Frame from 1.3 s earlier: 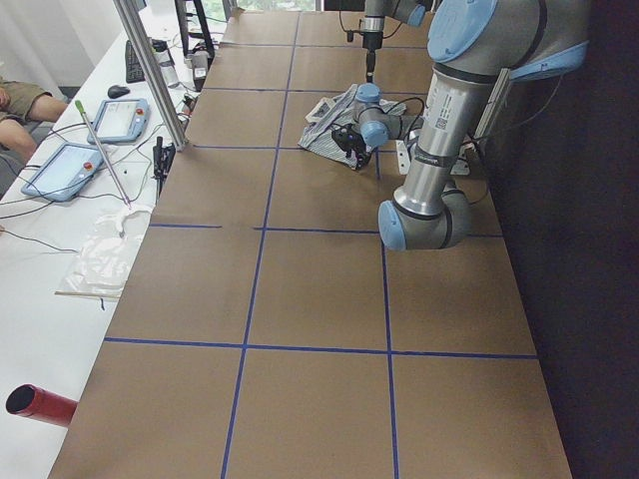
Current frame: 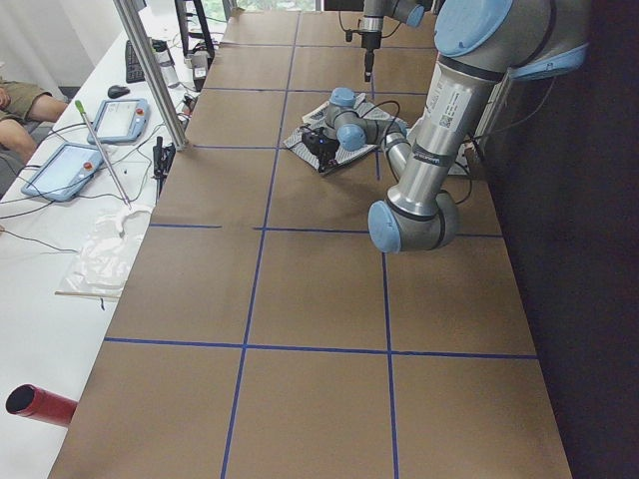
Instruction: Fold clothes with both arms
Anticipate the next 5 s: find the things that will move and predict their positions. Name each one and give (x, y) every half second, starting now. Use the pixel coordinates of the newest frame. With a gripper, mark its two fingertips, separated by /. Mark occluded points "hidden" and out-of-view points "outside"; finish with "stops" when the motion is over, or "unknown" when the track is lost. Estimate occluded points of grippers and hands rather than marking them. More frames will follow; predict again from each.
striped shirt: (334, 136) (324, 141) (313, 147) (302, 152) stops
robot's left gripper: (320, 172)/(319, 172) (278, 175)/(278, 174) (253, 164)/(253, 164) (239, 163)/(239, 162) (235, 164)/(234, 157) (247, 174)/(247, 153) (264, 169)/(264, 149) (269, 169)/(269, 149) stops
robot's right gripper: (366, 83)/(366, 79) (366, 83)/(366, 79) (366, 83)/(366, 79) (366, 83)/(366, 79) (362, 86)/(362, 81) (353, 99)/(352, 91) (348, 119)/(347, 107) (346, 136)/(345, 122) (349, 136)/(346, 121) (350, 136)/(348, 120) (348, 129)/(345, 113)

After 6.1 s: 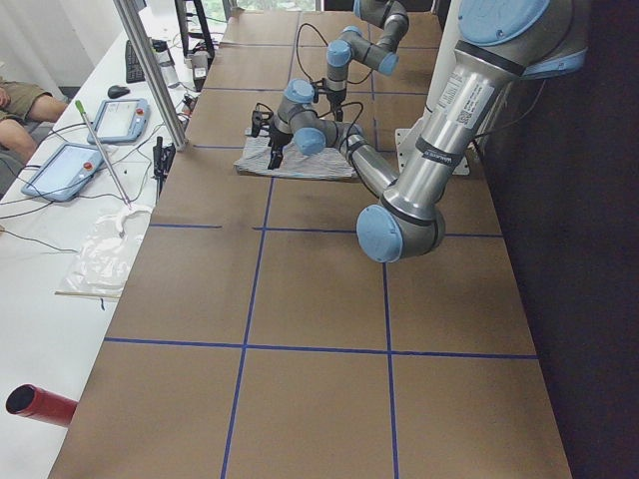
robot's right gripper: (337, 127)/(333, 112) (338, 136)/(333, 120) (341, 136)/(336, 120) (341, 134)/(335, 118) (339, 129)/(335, 113) (339, 117)/(334, 101) (330, 126)/(325, 110) (327, 134)/(322, 119) (329, 135)/(324, 119) (328, 132)/(323, 116) (326, 119)/(321, 103)

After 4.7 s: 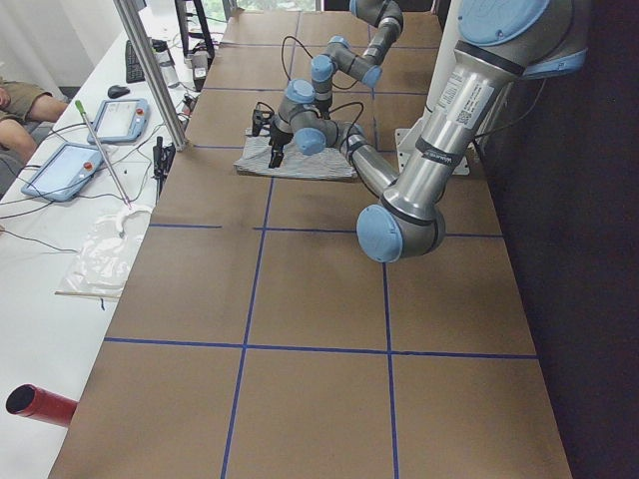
striped shirt: (299, 153) (301, 146) (302, 143) stops
robot's right gripper: (326, 129)/(321, 113) (326, 112)/(320, 97) (318, 111)/(313, 96) (302, 118)/(297, 103) (291, 128)/(286, 112) stops

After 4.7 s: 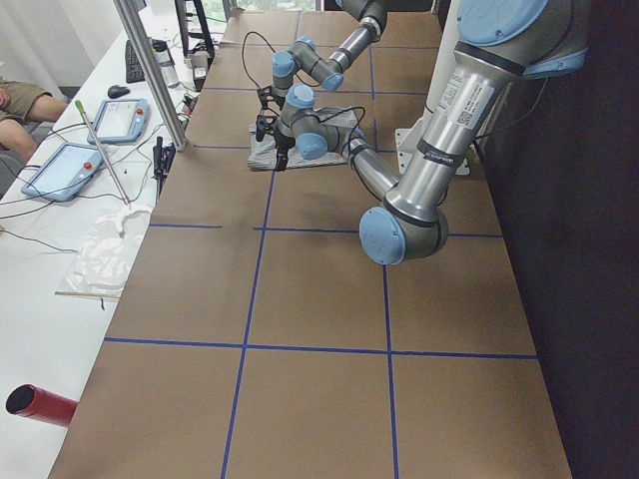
robot's left gripper: (277, 171)/(278, 150) (277, 171)/(278, 150) (277, 171)/(278, 150) (277, 171)/(278, 150) (277, 170)/(278, 149) (277, 170)/(278, 149) (277, 167)/(278, 146) (277, 162)/(278, 141) stops
robot's right gripper: (288, 127)/(282, 112) (288, 127)/(285, 118) (288, 125)/(286, 122) (283, 120)/(283, 119) (281, 117)/(281, 116) (278, 114)/(273, 102) (274, 109)/(267, 94) (272, 113)/(266, 99) (278, 117)/(272, 104) (280, 115)/(275, 102) (277, 109)/(271, 95)

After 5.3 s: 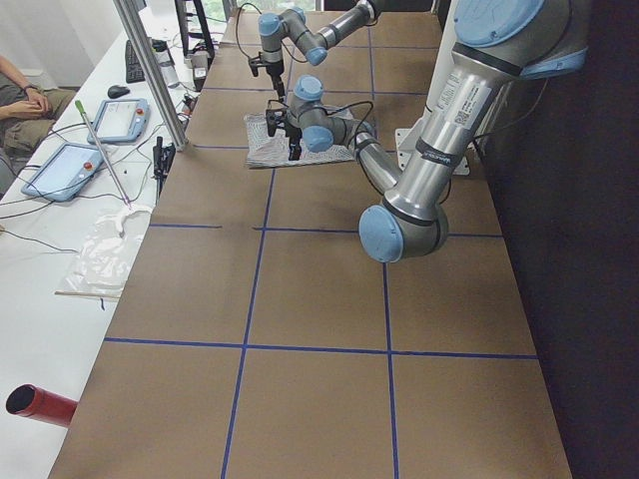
robot's left gripper: (290, 160)/(287, 138) (341, 164)/(331, 146) (363, 159)/(352, 143) (367, 159)/(356, 144) (366, 159)/(355, 145) (363, 158)/(356, 149) (358, 154)/(358, 153) stops
robot's right gripper: (281, 103)/(276, 92) (291, 93)/(288, 83) (293, 92)/(290, 82) (293, 92)/(290, 83) (294, 92)/(291, 83) (294, 93)/(291, 83) (294, 93)/(291, 83) (302, 100)/(303, 89) (325, 115)/(332, 105) (339, 124)/(348, 114) (343, 127)/(352, 116)

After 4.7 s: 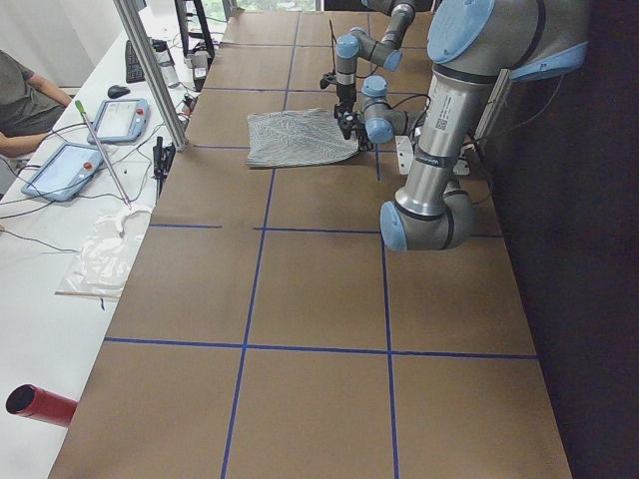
striped shirt: (304, 138) (304, 138) (305, 138) (305, 138) (305, 138) (308, 138) (316, 138) (319, 139) (319, 140) (314, 143) (307, 145)
robot's left gripper: (361, 150)/(361, 150) (361, 149)/(361, 149) (361, 148)/(361, 148) (361, 148)/(361, 147) (361, 148)/(361, 147) (361, 147)/(361, 147) (372, 146)/(372, 145) (386, 141)/(386, 140) (375, 139)/(375, 138) (329, 138)/(329, 137) (280, 162)/(277, 153)
robot's right gripper: (342, 126)/(351, 115) (344, 127)/(352, 115) (345, 127)/(353, 116) (348, 126)/(352, 120) (348, 126)/(352, 121) (350, 123)/(350, 122) (356, 118)/(357, 117) (370, 114)/(370, 113) (366, 113)/(366, 113) (323, 111)/(324, 110) (274, 116)/(280, 112)

